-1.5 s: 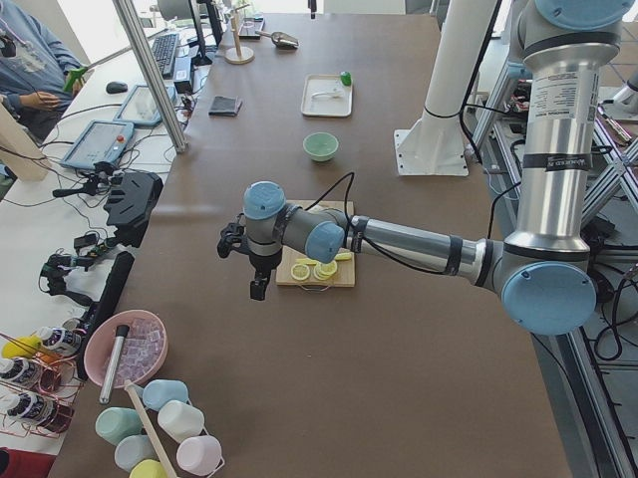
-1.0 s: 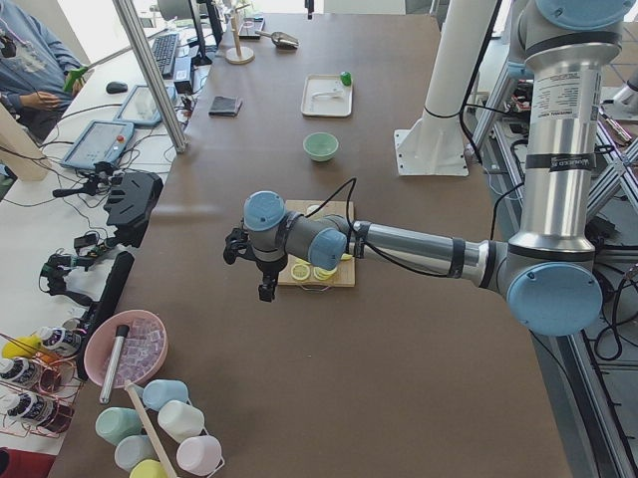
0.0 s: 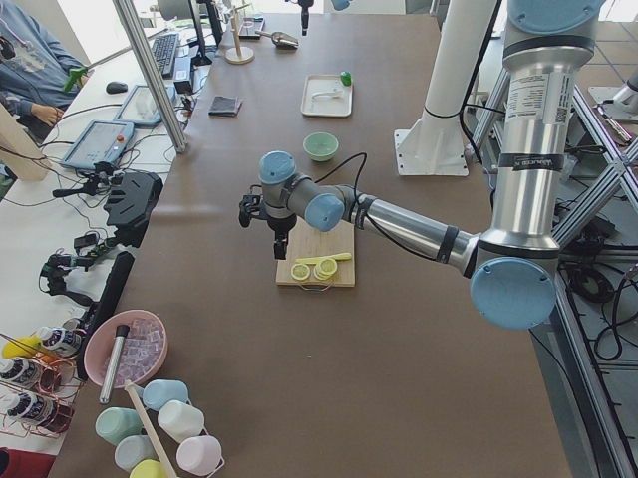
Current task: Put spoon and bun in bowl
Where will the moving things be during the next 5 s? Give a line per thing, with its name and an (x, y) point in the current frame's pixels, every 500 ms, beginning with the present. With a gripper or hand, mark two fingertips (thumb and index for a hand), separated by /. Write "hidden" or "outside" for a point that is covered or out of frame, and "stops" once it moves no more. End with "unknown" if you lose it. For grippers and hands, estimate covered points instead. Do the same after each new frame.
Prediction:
white spoon: (328, 94) (328, 94) (328, 94) (328, 94) (328, 94) (328, 94) (328, 94) (331, 107) (335, 121) (334, 132) (324, 136)
hand on the left: (58, 111)/(62, 117) (58, 111)/(62, 118) (58, 111)/(62, 118) (57, 111)/(61, 118) (57, 111)/(61, 118) (57, 109)/(61, 117) (58, 105)/(63, 113) (53, 102)/(58, 110) stops
robot's left gripper: (283, 258)/(286, 232) (305, 226)/(307, 206) (305, 210)/(310, 193) (303, 212)/(308, 195) (303, 213)/(308, 195) (303, 213)/(308, 196) (303, 214)/(308, 197) (300, 230)/(307, 212) (294, 241)/(300, 223) stops
robot's right gripper: (305, 38)/(305, 29) (307, 63)/(310, 55) (314, 81)/(316, 72) (318, 96)/(319, 86) (321, 100)/(322, 94) (323, 97)/(323, 95) (321, 98)/(321, 96) (318, 109)/(319, 106) (327, 123)/(329, 121) (327, 135)/(328, 133) (310, 127)/(312, 125)

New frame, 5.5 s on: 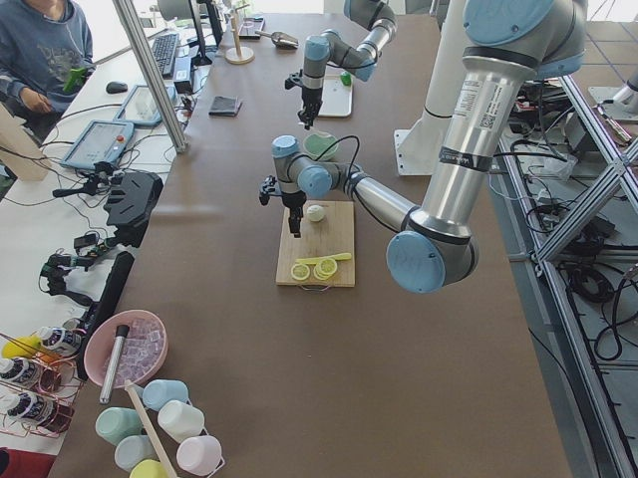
white bun: (315, 213) (315, 213) (315, 213) (317, 198) (320, 179) (323, 160) (326, 143) (323, 148) (318, 151) hidden hidden
hand on the left: (46, 99)/(51, 109) (49, 93)/(52, 103) (51, 93)/(54, 102) (55, 83)/(59, 90) (59, 69)/(66, 74) (64, 56)/(73, 59) stops
robot's left gripper: (298, 237)/(301, 218) (308, 224)/(309, 206) (315, 221)/(315, 204) (318, 218)/(318, 207) (318, 200)/(318, 197) (326, 163)/(326, 160) (330, 142)/(329, 140) (330, 145)/(325, 132) (323, 161)/(319, 143) (311, 191)/(311, 172) (292, 224)/(298, 204)
robot's right gripper: (307, 130)/(310, 128) (302, 132)/(312, 124) (302, 131)/(313, 121) (302, 131)/(313, 120) (294, 120)/(305, 111) (289, 92)/(299, 84) (291, 88)/(301, 79) (292, 87)/(300, 78) (290, 82)/(297, 73) (290, 71)/(294, 61) (293, 52)/(295, 41)

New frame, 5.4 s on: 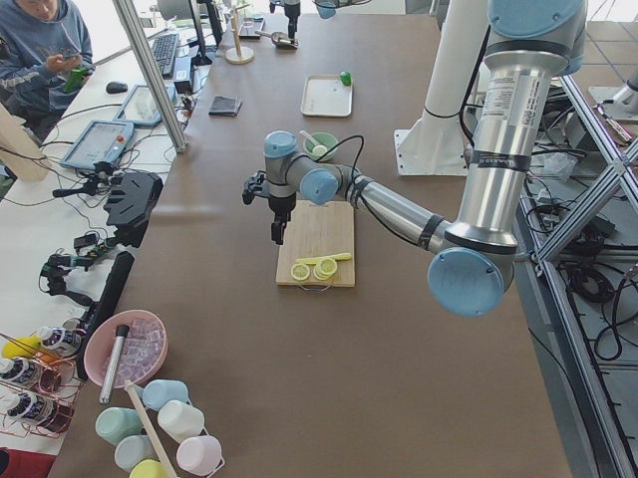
hand on the left: (61, 56)/(71, 62) (59, 55)/(70, 64) (58, 55)/(70, 66) (55, 52)/(69, 65) (50, 47)/(68, 60) (55, 49)/(70, 59) (61, 52)/(73, 58) (61, 53)/(73, 59) (51, 60)/(61, 68) (39, 69)/(47, 79) (26, 82)/(28, 91)
hand on the right: (75, 56)/(70, 65) (74, 58)/(69, 67) (74, 60)/(68, 69) (73, 60)/(67, 70) (72, 59)/(65, 70) (72, 57)/(67, 67) (73, 55)/(69, 64) (73, 55)/(69, 64) (59, 60)/(54, 69) (43, 67)/(37, 75) outside
robot's left gripper: (280, 243)/(287, 222) (275, 246)/(284, 224) (277, 254)/(285, 231) (277, 249)/(285, 224) (284, 255)/(288, 227) (289, 276)/(291, 246) (288, 284)/(292, 254) (285, 292)/(297, 264) (284, 293)/(297, 265) (283, 296)/(295, 268) (284, 299)/(295, 270)
robot's right gripper: (294, 46)/(296, 35) (289, 46)/(291, 36) (291, 46)/(292, 37) (297, 36)/(299, 27) (302, 33)/(304, 24) (305, 33)/(307, 25) (314, 39)/(316, 31) (315, 39)/(317, 31) (314, 31)/(315, 24) stops

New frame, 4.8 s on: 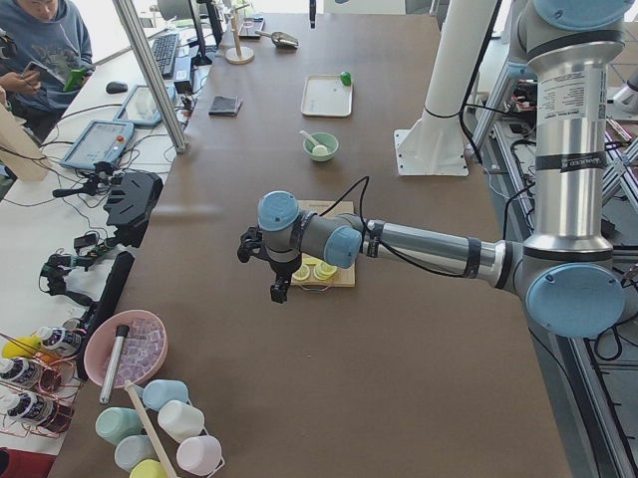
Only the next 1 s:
hand on the left: (32, 75)/(39, 86) (39, 84)/(42, 93) (52, 86)/(56, 96)

